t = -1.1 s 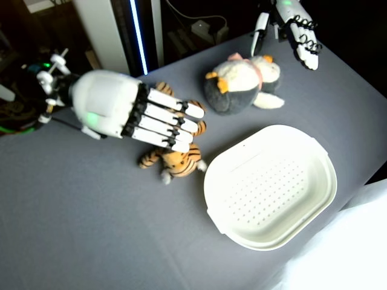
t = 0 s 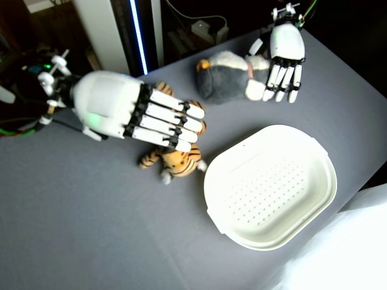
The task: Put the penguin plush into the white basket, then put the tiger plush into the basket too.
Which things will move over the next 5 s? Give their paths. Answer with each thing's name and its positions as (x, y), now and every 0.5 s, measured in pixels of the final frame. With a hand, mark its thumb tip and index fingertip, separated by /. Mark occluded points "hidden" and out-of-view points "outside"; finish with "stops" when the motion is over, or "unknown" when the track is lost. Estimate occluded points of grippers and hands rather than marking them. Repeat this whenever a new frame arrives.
grey and white penguin plush: (235, 77) (253, 70) (300, 100) (307, 123) (315, 136) (322, 141) stops
orange striped tiger plush: (175, 135) (175, 135) (175, 135) (175, 135) (175, 135) (175, 135) (175, 135) (174, 136) (168, 137) (206, 151) (258, 176)
left robot hand: (152, 115)/(203, 114) (152, 115)/(203, 114) (151, 118)/(202, 117) (151, 118)/(201, 118) (152, 119)/(199, 119) (148, 109)/(203, 94) (150, 116)/(197, 101) (153, 120)/(191, 113) (157, 120)/(186, 115) (196, 123)/(230, 116) (248, 138)/(298, 125)
right robot hand: (247, 58)/(265, 100) (264, 50)/(291, 76) (305, 73)/(348, 94) (308, 97)/(358, 131) (306, 110)/(363, 141) (289, 96)/(364, 111) (266, 67)/(330, 67) (263, 62)/(323, 58) (266, 63)/(326, 60) (268, 62)/(328, 59) (268, 61)/(330, 56)

